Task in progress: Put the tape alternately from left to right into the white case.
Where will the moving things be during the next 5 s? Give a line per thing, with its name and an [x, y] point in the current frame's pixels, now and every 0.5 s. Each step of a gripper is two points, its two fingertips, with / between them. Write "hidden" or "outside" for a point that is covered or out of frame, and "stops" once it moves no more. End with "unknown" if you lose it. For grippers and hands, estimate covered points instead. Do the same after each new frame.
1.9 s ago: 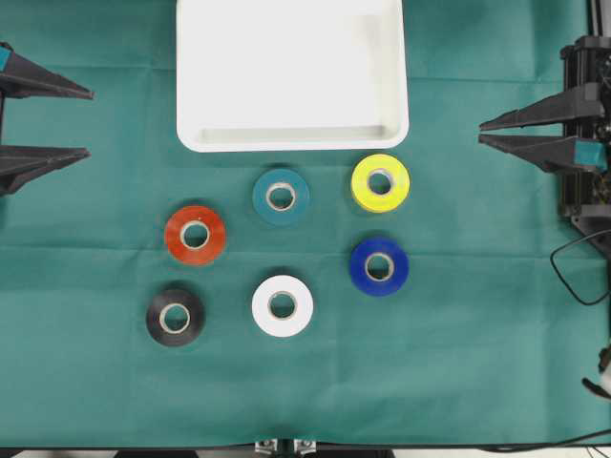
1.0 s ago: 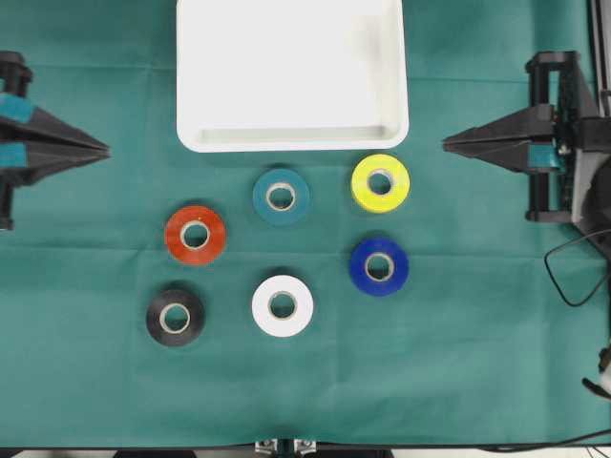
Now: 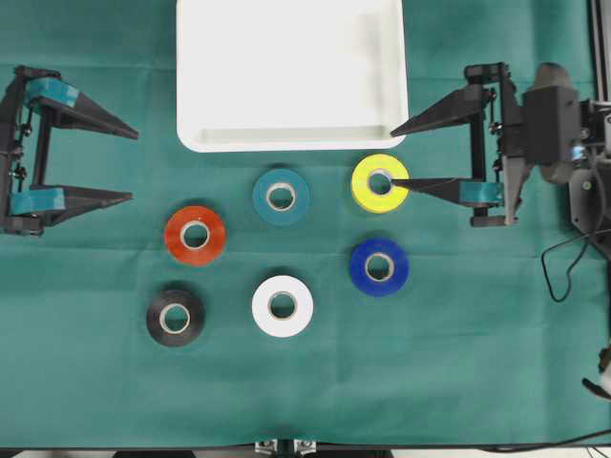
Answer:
robot's left gripper: [134, 141]/[127, 195] [158, 157]/[154, 207] [170, 166]/[167, 214] stops
robot's right gripper: [399, 189]/[397, 129] [383, 200]/[383, 145] [379, 210]/[380, 158] [376, 211]/[378, 160] [390, 224]/[392, 175] [392, 225]/[396, 177] [385, 227]/[388, 180] [377, 219]/[382, 174] [377, 221]/[382, 177] [375, 207]/[377, 190] [374, 212]/[375, 194]

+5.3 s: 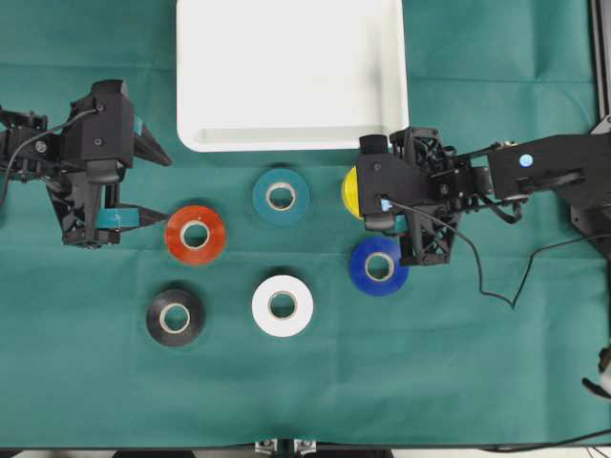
yellow tape roll: [372, 192] [365, 178] [335, 117] [306, 44] [302, 27] [299, 24] [298, 36] stops
robot's right gripper: [372, 222]/[373, 204] [369, 220]/[370, 201] [332, 147]/[333, 127] [297, 69]/[301, 50] [291, 52]/[296, 34] [292, 52]/[296, 34] [289, 66]/[299, 23] [284, 69]/[294, 26] [288, 121]/[292, 75] [300, 187]/[297, 140] [334, 219]/[335, 173]

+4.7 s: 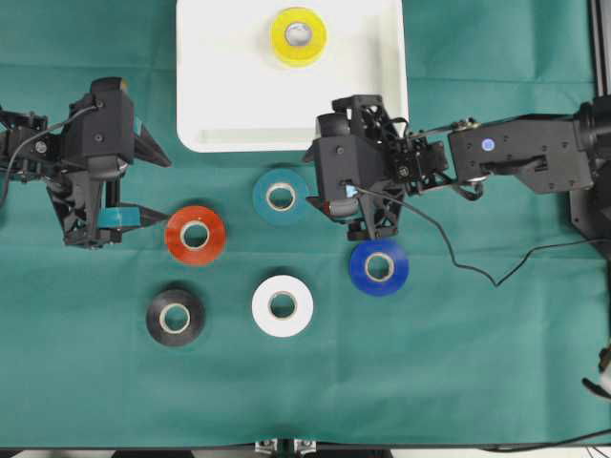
black tape roll: [175, 318] [175, 318] [175, 318] [175, 318] [175, 318] [175, 318] [175, 318] [172, 326] [177, 314] [193, 266] [204, 210]
robot's left gripper: [170, 169]/[169, 215] [169, 169]/[169, 215] [168, 190]/[167, 235] [159, 249]/[160, 292] [172, 278]/[175, 320] [175, 281]/[179, 322] [180, 289]/[183, 323] [174, 309]/[174, 313] [179, 304]/[180, 308] [194, 258]/[194, 262] [210, 183]/[210, 187]
robot's right gripper: [309, 202]/[307, 155] [344, 221]/[346, 175] stops

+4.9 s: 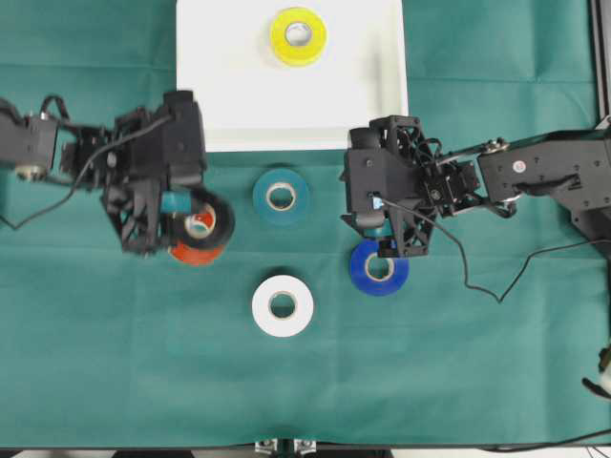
black tape roll: [202, 220] [213, 166] [224, 112] [232, 98] [235, 94] stops
robot's left gripper: [207, 199]/[207, 203] [217, 122]/[217, 126] [229, 84]/[230, 88] [239, 76]/[240, 80] [239, 52]/[242, 98] [234, 60]/[235, 129] [219, 146]/[211, 216] [203, 187]/[197, 257] stops
robot's right gripper: [344, 222]/[345, 176] [344, 222]/[345, 176] [344, 221]/[345, 175] [344, 222]/[345, 176] [342, 223]/[343, 177] [342, 223]/[343, 177] [342, 223]/[343, 177] [342, 223]/[343, 177] [338, 239]/[336, 192] [318, 289]/[311, 242] [288, 296]/[283, 251]

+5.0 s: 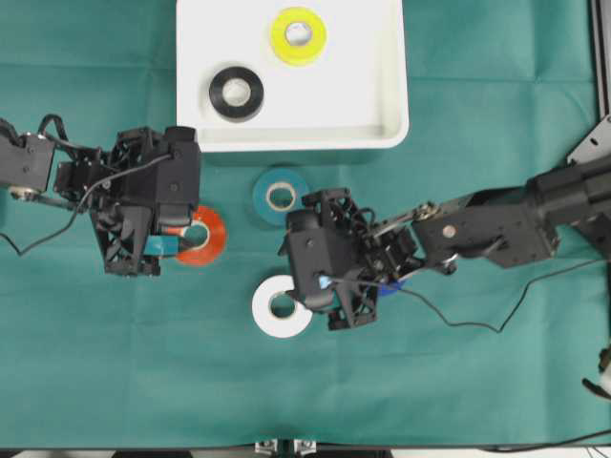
white tape roll: [283, 306] [283, 306] [283, 306] [282, 304] [281, 300] [286, 285] [289, 239] [291, 173] [294, 133] [297, 93] [299, 85]
robot's right gripper: [288, 296]/[283, 251] [283, 300]/[279, 256] [278, 299]/[276, 255] [276, 294]/[275, 261] [275, 287]/[274, 267] [281, 269]/[281, 248] [286, 236]/[287, 215] [289, 129]/[294, 107] [290, 69]/[297, 49] [296, 74]/[303, 56] [295, 74]/[302, 56]

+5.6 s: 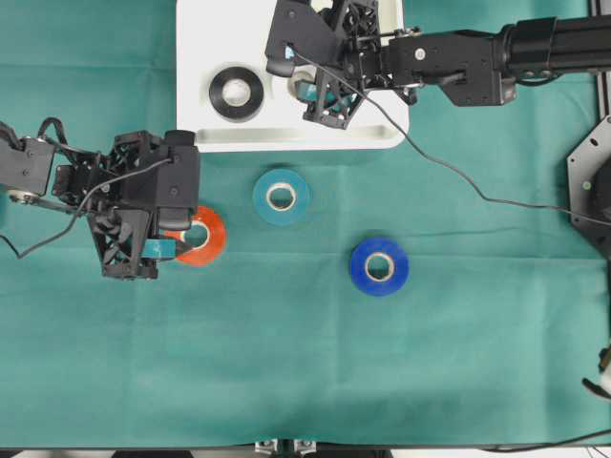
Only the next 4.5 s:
robot's left gripper: [197, 193]/[191, 262] [197, 193]/[191, 262] [198, 193]/[191, 262] [197, 193]/[191, 262] [197, 193]/[191, 262] [196, 200]/[195, 264] [198, 198]/[199, 261] [200, 194]/[200, 258] [198, 189]/[200, 250] [203, 216]/[203, 221]
robot's right gripper: [295, 85]/[311, 43] [307, 111]/[320, 65] [313, 183]/[317, 134] [311, 211]/[312, 161] [314, 213]/[314, 164] [314, 215]/[313, 166] [312, 220]/[311, 171] stops

